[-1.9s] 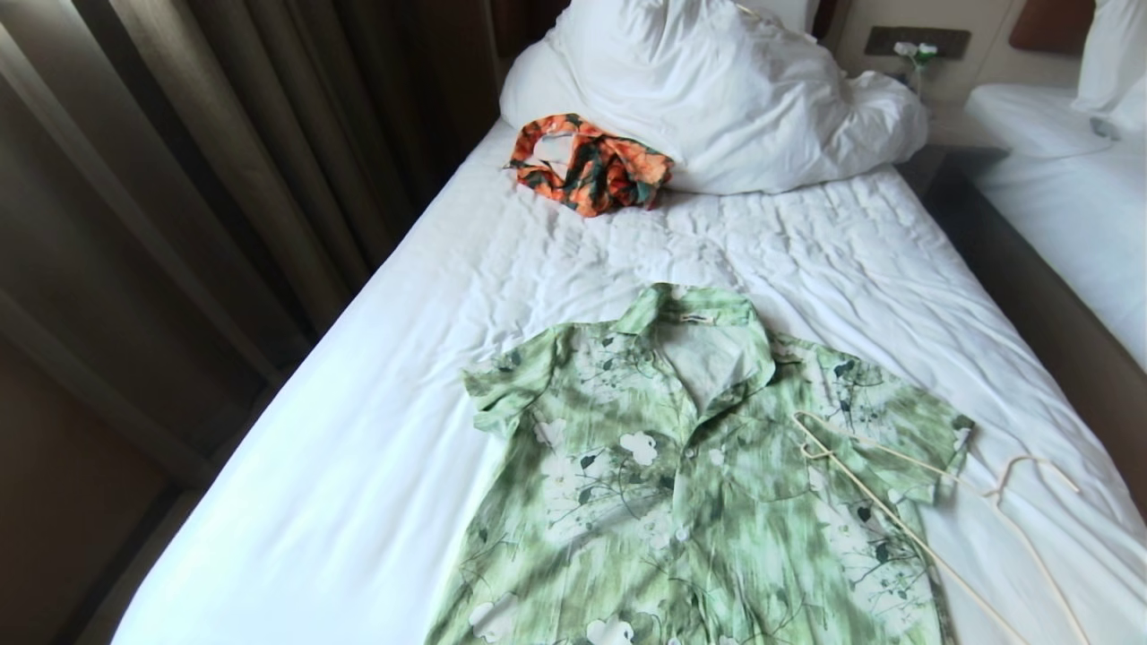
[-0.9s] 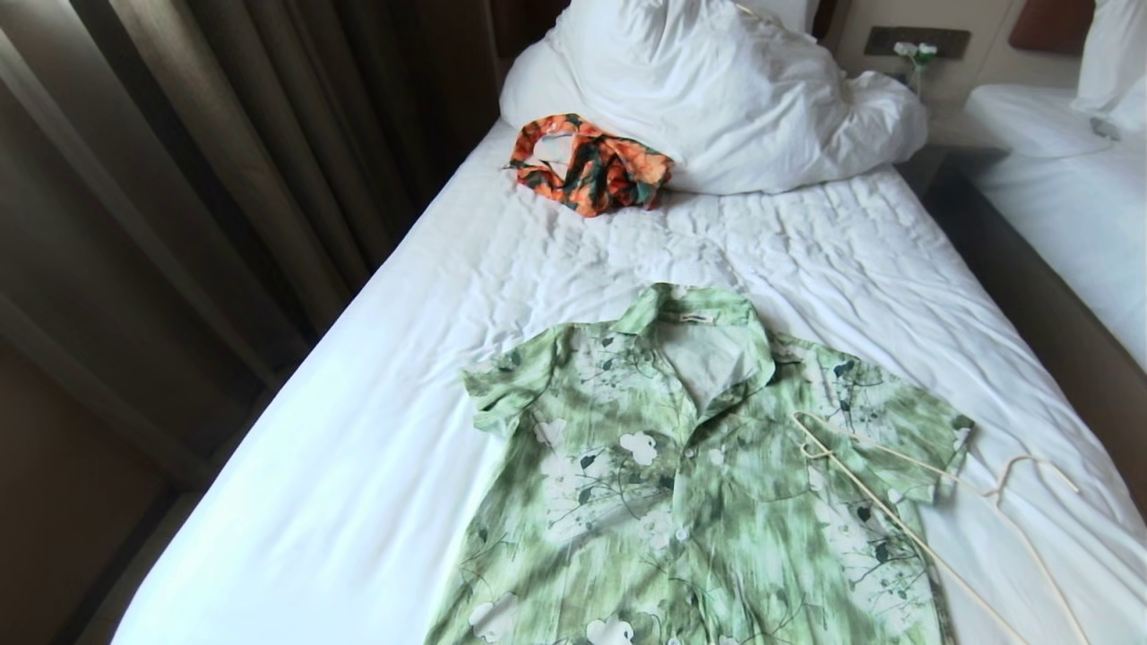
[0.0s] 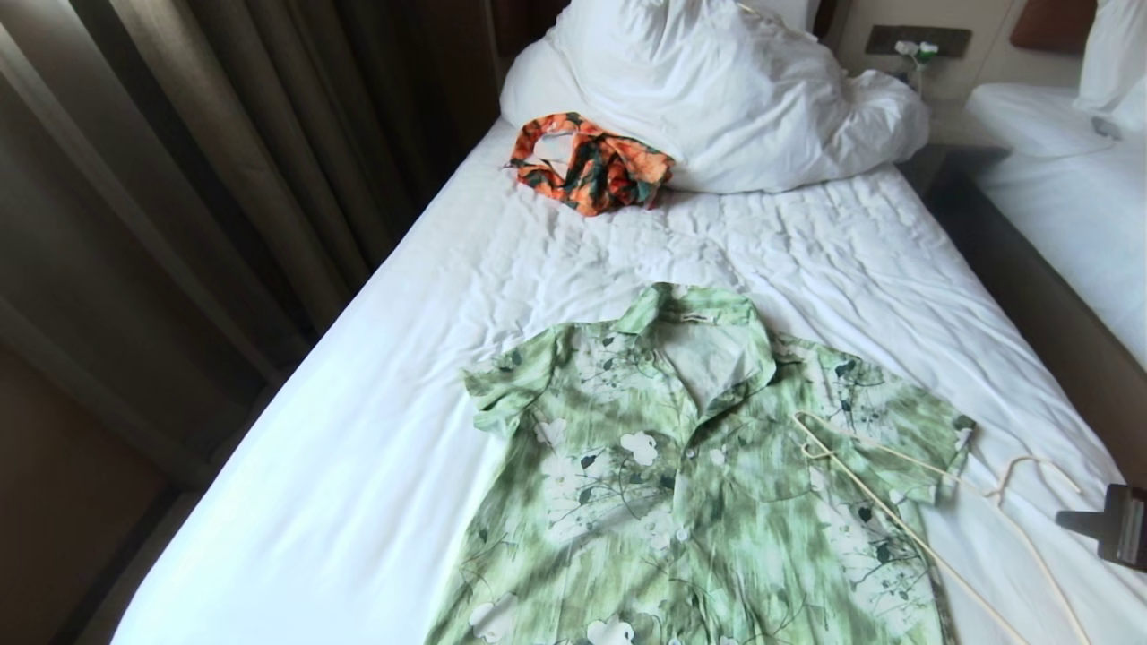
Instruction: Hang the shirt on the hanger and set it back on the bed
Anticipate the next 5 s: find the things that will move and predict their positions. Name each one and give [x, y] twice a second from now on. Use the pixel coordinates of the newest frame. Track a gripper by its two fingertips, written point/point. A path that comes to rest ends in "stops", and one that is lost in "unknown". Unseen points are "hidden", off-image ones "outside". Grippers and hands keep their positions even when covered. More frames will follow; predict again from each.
cream wire hanger: [970, 536] [970, 536] [970, 536] [966, 534] [963, 533] [960, 532] [955, 530] [950, 528] [948, 527] [947, 524] [956, 507]
robot's right gripper: [1067, 521]/[1069, 521] [1087, 580]/[1089, 580] [1042, 559]/[1091, 578] [1007, 554]/[1071, 582] [983, 535]/[1030, 567] [983, 552]/[1032, 572] [959, 559]/[1005, 567] [938, 557]/[980, 559] [924, 545]/[964, 540] [932, 550]/[955, 549] [958, 531]/[960, 531]

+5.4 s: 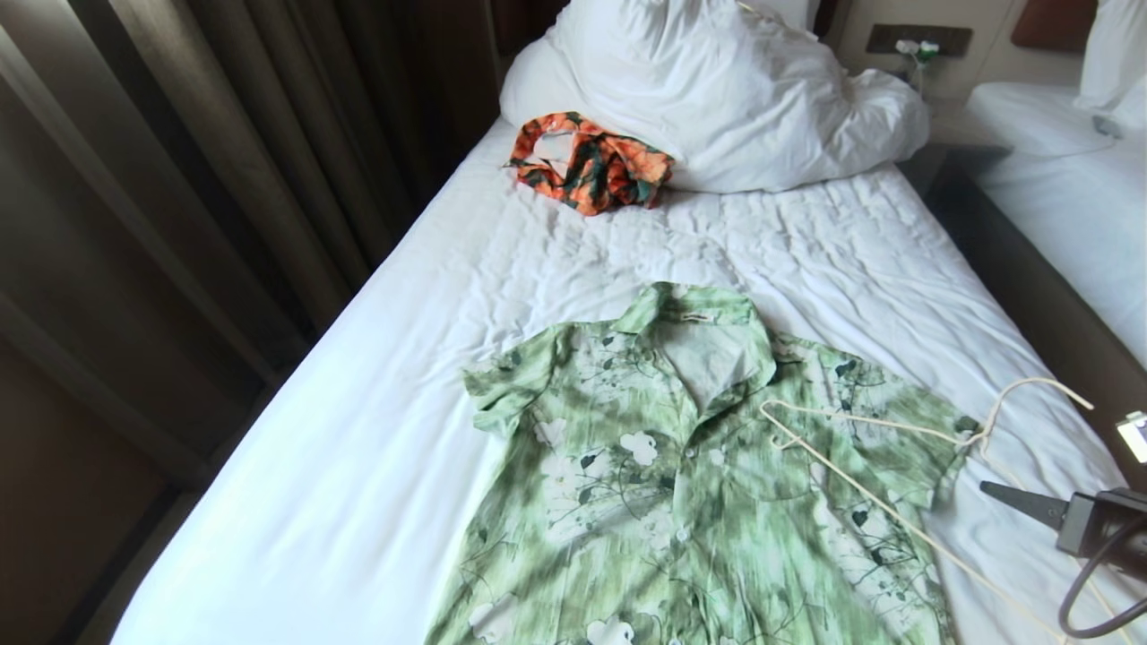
cream wire hanger: [962, 493] [994, 411] [980, 326] [919, 289] [905, 287] [946, 306] [987, 324] [1002, 322] [998, 308] [995, 296] [991, 296]
robot's left gripper: outside outside outside outside outside outside [226, 640]/[227, 642] [399, 483]/[400, 484] [547, 397]/[548, 398] [611, 370]/[612, 370] [618, 356]/[651, 361]
robot's right gripper: [985, 491]/[987, 491] [1026, 396]/[1027, 397] [1021, 305]/[1021, 305] [949, 274]/[949, 273] [937, 277]/[937, 274] [985, 309]/[984, 307] [1049, 323]/[1048, 321] [1045, 302]/[1043, 300] [1042, 281]/[1041, 279] [1035, 280]/[1034, 278] [1029, 281]/[1028, 279]

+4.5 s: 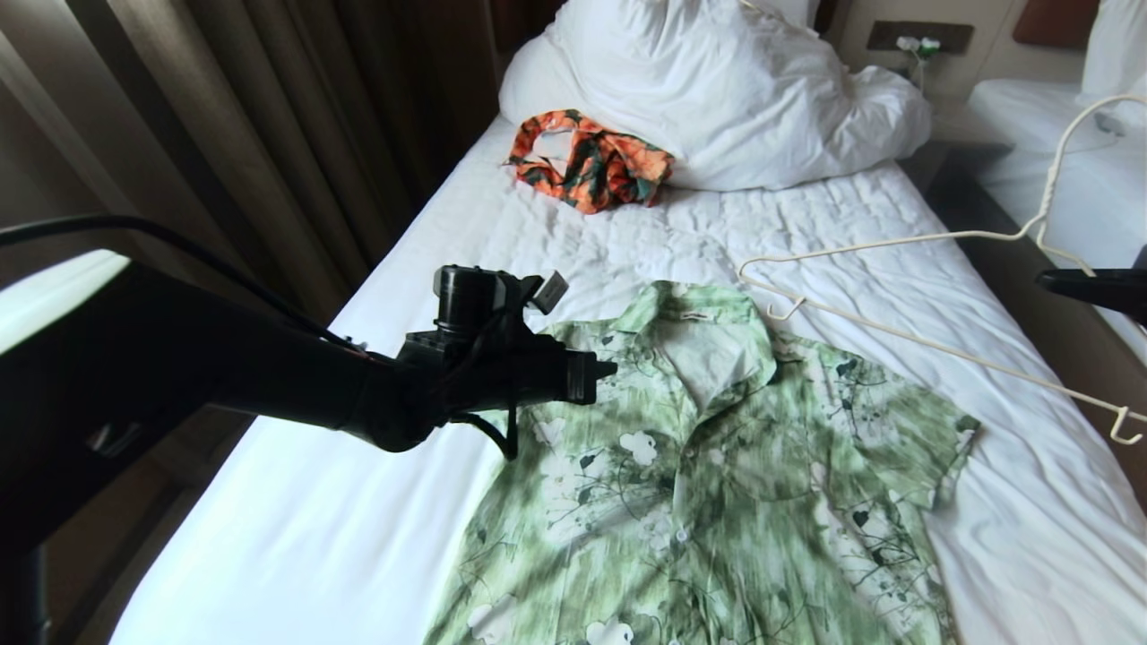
cream wire hanger: [995, 296] [991, 296] [989, 299] [989, 301] [989, 301] [988, 305] [971, 314] [913, 332] [891, 342] [869, 342] [856, 341]
robot's left gripper: [613, 370]/[614, 370] [617, 356]/[652, 361] [620, 350]/[670, 356] [633, 351]/[689, 359] [647, 353]/[676, 358] [656, 342]/[657, 342] [640, 320]/[641, 320] [658, 290]/[659, 290] [659, 286]/[661, 287] [688, 283]/[690, 283] [749, 290]/[751, 291]
robot's right gripper: [1035, 280]/[1034, 278] [1029, 282]/[1027, 280] [1027, 285]/[1025, 283] [1025, 286]/[1024, 285] [1028, 287]/[1027, 285] [1028, 289]/[1027, 287] [1007, 299]/[1006, 298] [948, 322]/[947, 320] [925, 331]/[923, 330] [905, 332]/[904, 330] [893, 332]/[892, 330]

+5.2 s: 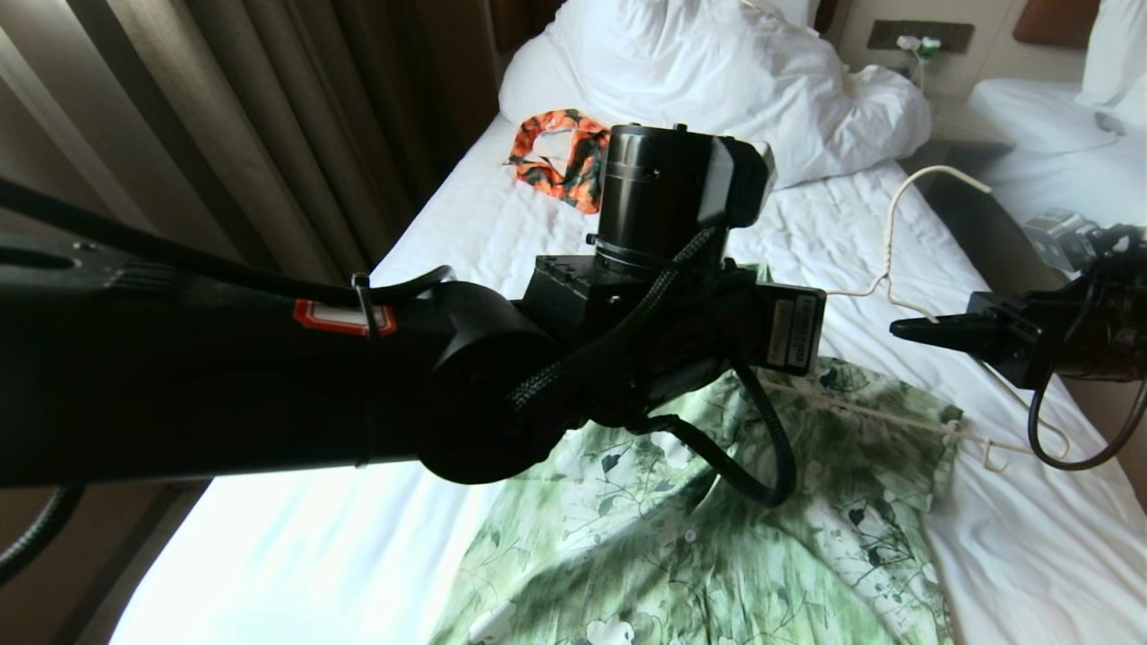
green floral shirt: [710, 477] [716, 474] [729, 470] [733, 466] [727, 466] [722, 469] [712, 476] stops
cream wire hanger: [855, 340] [847, 337] [837, 333] [834, 331] stops
robot's left gripper: [779, 301]/[781, 301] [846, 321]/[848, 322] [928, 350]/[931, 351] [997, 400]/[1000, 401] [983, 417]/[986, 418] [894, 442]/[912, 450] [768, 363]/[858, 399] [734, 346]/[841, 389] [734, 390]/[860, 455] [680, 342]/[792, 388] [701, 324]/[767, 351]
robot's right gripper: [891, 330]/[890, 329] [890, 330]/[888, 328] [870, 336]/[868, 334] stops

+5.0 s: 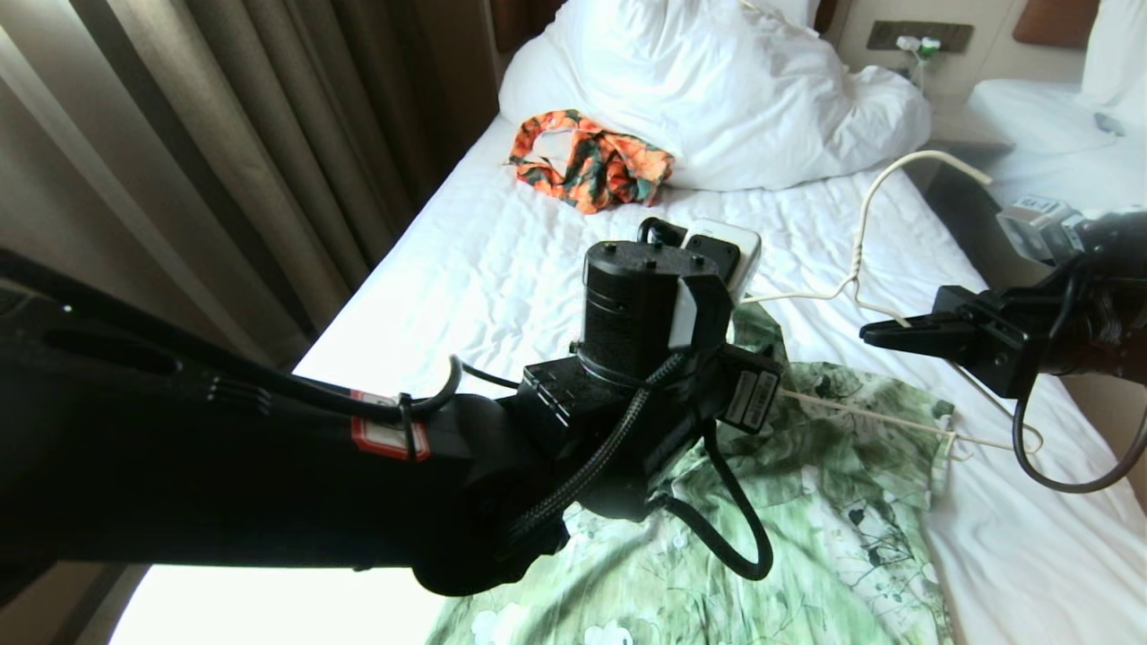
green floral shirt: [706, 482] [706, 482] [713, 477] [726, 469] [727, 468] [727, 466] [716, 467] [688, 472] [671, 476] stops
cream wire hanger: [826, 333] [828, 333] [826, 331] [815, 331] [809, 330] [803, 328] [790, 327] [739, 333] [716, 334] [716, 338] [725, 334]
robot's left gripper: [701, 324]/[767, 351] [739, 320]/[740, 321] [835, 313]/[838, 314] [970, 386]/[973, 388] [976, 415]/[998, 427] [896, 431]/[1011, 503] [816, 465]/[893, 520] [624, 382]/[626, 384] [477, 299]/[548, 358] [544, 306]/[654, 411] [612, 303]/[738, 414]
robot's right gripper: [861, 336]/[859, 333] [863, 337]/[861, 334] [863, 336]/[861, 334] [853, 341]/[850, 338] [846, 343]/[843, 341] [848, 341]/[845, 338] [843, 341]/[840, 338] [799, 347]/[795, 344] [792, 350]/[788, 347] [797, 364]/[792, 360] [808, 361]/[803, 357]

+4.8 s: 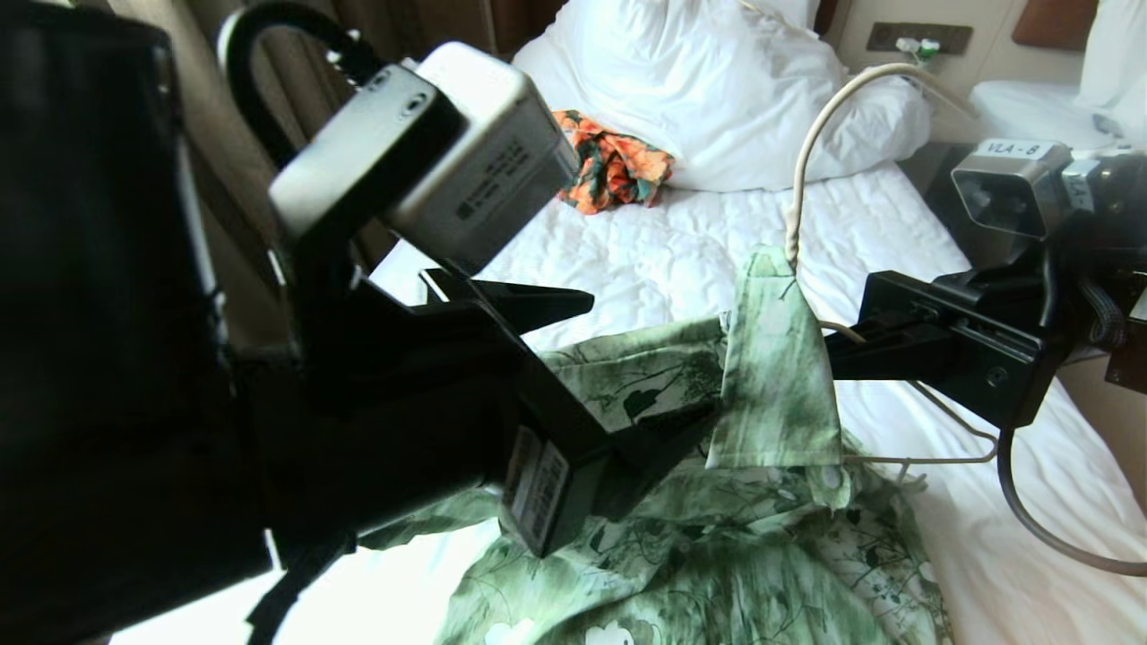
cream wire hanger: [720, 337] [732, 330] [738, 331] [772, 370] [763, 365] [695, 355] [685, 344] [678, 334] [671, 327] stops
robot's left gripper: [587, 303]/[709, 415] [645, 294]/[770, 407] [676, 323]/[764, 405] [714, 363]/[722, 369] [718, 344]/[726, 350] [717, 330]/[724, 336] [715, 323]/[722, 329] [709, 312]/[717, 318] [704, 308]/[712, 313] stops
robot's right gripper: [802, 362]/[797, 358] [816, 356]/[811, 352] [826, 349]/[821, 345] [838, 324]/[834, 321] [851, 324]/[820, 304] [957, 229]/[892, 232] [980, 177]/[954, 205] [906, 337]/[907, 338] [902, 379]/[903, 379] [859, 424]/[866, 416] [791, 407]/[803, 374]

